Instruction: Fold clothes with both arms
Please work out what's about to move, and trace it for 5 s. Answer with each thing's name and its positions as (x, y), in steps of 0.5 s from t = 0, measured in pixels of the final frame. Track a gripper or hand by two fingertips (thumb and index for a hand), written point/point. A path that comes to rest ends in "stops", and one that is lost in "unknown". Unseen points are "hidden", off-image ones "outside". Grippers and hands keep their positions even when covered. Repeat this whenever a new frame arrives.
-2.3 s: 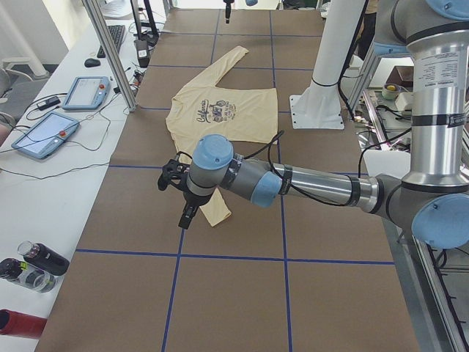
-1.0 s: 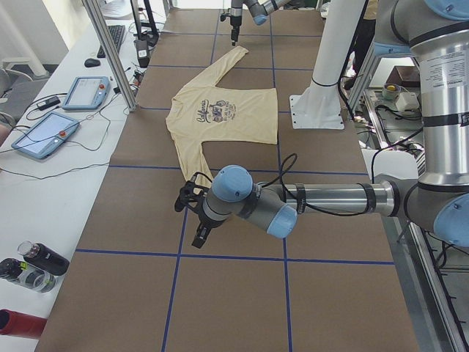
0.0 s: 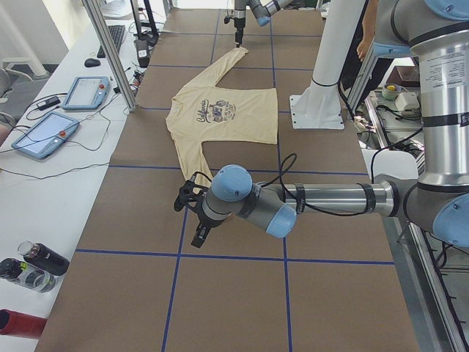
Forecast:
robot's left gripper: (196, 240)/(208, 216) (196, 240)/(208, 216) (196, 241)/(208, 217) (195, 240)/(207, 216) (194, 238)/(206, 214) (193, 237)/(206, 213) (193, 237)/(206, 214) (193, 238)/(206, 214) (193, 237)/(206, 213) (193, 236)/(206, 212) (195, 230)/(205, 206)
robot's right gripper: (238, 48)/(241, 45) (239, 48)/(240, 46) (239, 48)/(239, 48) (233, 44)/(233, 44) (214, 53)/(214, 53) (197, 72)/(198, 72) (189, 81)/(189, 81) (194, 96)/(194, 96) (197, 111)/(197, 111) (195, 117)/(197, 115) (204, 102)/(208, 99)

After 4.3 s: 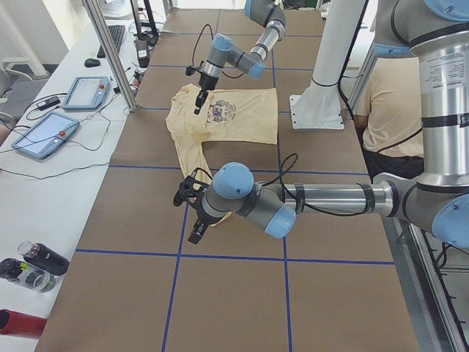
robot's left gripper: (193, 236)/(206, 212) (194, 236)/(206, 212) (200, 224)/(207, 200) (210, 230)/(218, 209) (211, 234)/(219, 213) (208, 230)/(216, 212) (207, 229)/(213, 214) (209, 228)/(215, 214) (210, 227)/(216, 214) (212, 228)/(216, 216) (215, 214)/(215, 214)
robot's right gripper: (196, 115)/(196, 114) (197, 114)/(201, 111) (207, 85)/(212, 83) (207, 61)/(213, 59) (210, 55)/(216, 54) (210, 53)/(217, 52) (210, 54)/(216, 52) stops

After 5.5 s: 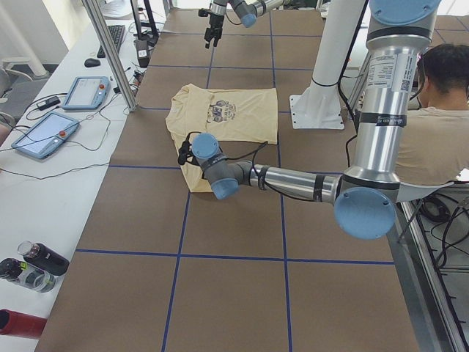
yellow long-sleeve shirt: (215, 125) (215, 121) (217, 118) (218, 115) stops
robot's left gripper: (209, 165)/(209, 165) (195, 113)/(195, 112) (195, 85)/(195, 85) (195, 66)/(195, 66) (198, 62)/(198, 62) (201, 68)/(201, 68) (202, 70)/(202, 68) (203, 74)/(202, 62) (209, 91)/(208, 77) (215, 109)/(216, 95) (215, 114)/(215, 99)
robot's right gripper: (207, 48)/(214, 47) (208, 42)/(215, 39) (209, 41)/(216, 38) (209, 40)/(215, 38) (208, 40)/(215, 38) (208, 41)/(215, 38) (208, 41)/(215, 39) (209, 49)/(217, 48) (226, 71)/(235, 70) (258, 84)/(266, 81) (266, 90)/(274, 85)

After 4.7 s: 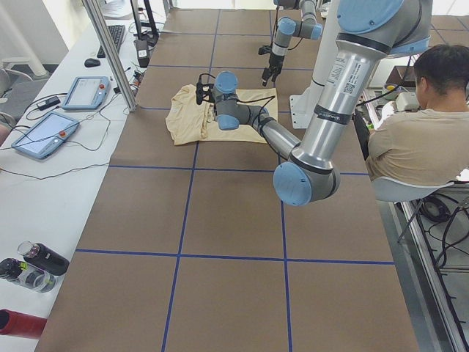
robot's left gripper: (215, 112)/(216, 98) (215, 114)/(215, 99) (215, 116)/(215, 100) (215, 116)/(215, 101) (215, 117)/(215, 101) (215, 117)/(215, 101) (214, 117)/(215, 101) (214, 118)/(214, 102) (225, 127)/(222, 109) (253, 135)/(247, 119) (271, 142)/(265, 128)
robot's right gripper: (264, 86)/(272, 82) (267, 90)/(275, 86) (268, 91)/(275, 87) (269, 91)/(274, 88) (270, 90)/(274, 88) (272, 91)/(278, 87) (274, 91)/(276, 90) (274, 88)/(275, 88) (276, 84)/(276, 84) stops

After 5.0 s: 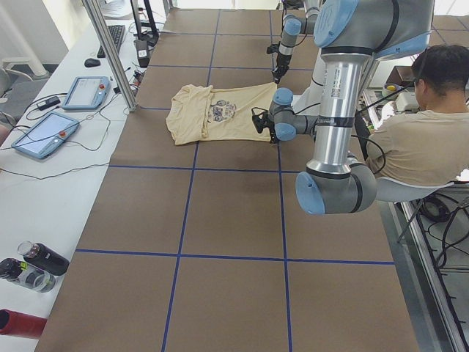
human hand on the left: outside outside outside outside outside outside outside (394, 94)/(399, 89) (399, 93)/(403, 88) (408, 90)/(410, 85) (417, 88)/(417, 82)
robot's left gripper: (270, 142)/(264, 128) (279, 143)/(272, 131) (278, 143)/(274, 135) (277, 143)/(275, 139) (278, 144)/(274, 137) (277, 143)/(275, 139) (275, 138)/(275, 138) (283, 131)/(283, 131) (291, 123)/(290, 123) (281, 113)/(281, 113) (254, 116)/(254, 116)
robot's right gripper: (276, 84)/(277, 84) (276, 83)/(277, 83) (277, 83)/(277, 83) (276, 83)/(277, 83) (276, 84)/(277, 83) (276, 84)/(277, 84) (276, 84)/(277, 84) (282, 81)/(282, 81) (286, 73)/(286, 73) (274, 66)/(274, 66) (249, 63)/(249, 63)

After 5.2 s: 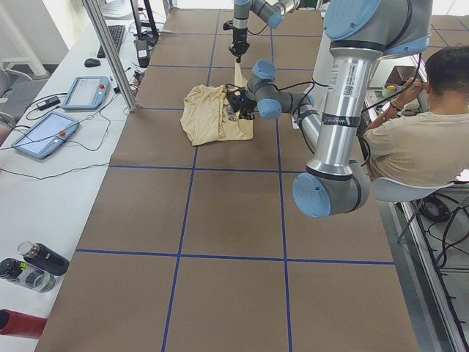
human hand on the left: (421, 87)/(420, 81) (410, 90)/(411, 84) (399, 92)/(403, 88) outside outside outside outside (399, 112)/(397, 108) (400, 110)/(399, 106) (402, 109)/(401, 103) (405, 105)/(404, 99)
robot's left gripper: (240, 118)/(240, 118) (217, 120)/(217, 120) (206, 123)/(206, 123) (196, 130)/(196, 130) (190, 135)/(190, 135) (188, 137)/(188, 137) (188, 138)/(188, 138) (188, 139)/(186, 133) (182, 133)/(181, 127) (176, 131)/(174, 124) (175, 130)/(174, 123)
robot's right gripper: (238, 63)/(239, 63) (220, 68)/(220, 68) (208, 70)/(208, 70) (202, 77)/(202, 77) (200, 80)/(200, 79) (199, 81)/(199, 80) (198, 81)/(199, 81) (196, 81)/(199, 80) (192, 80)/(201, 76) (202, 78)/(213, 76) (219, 84)/(230, 82)

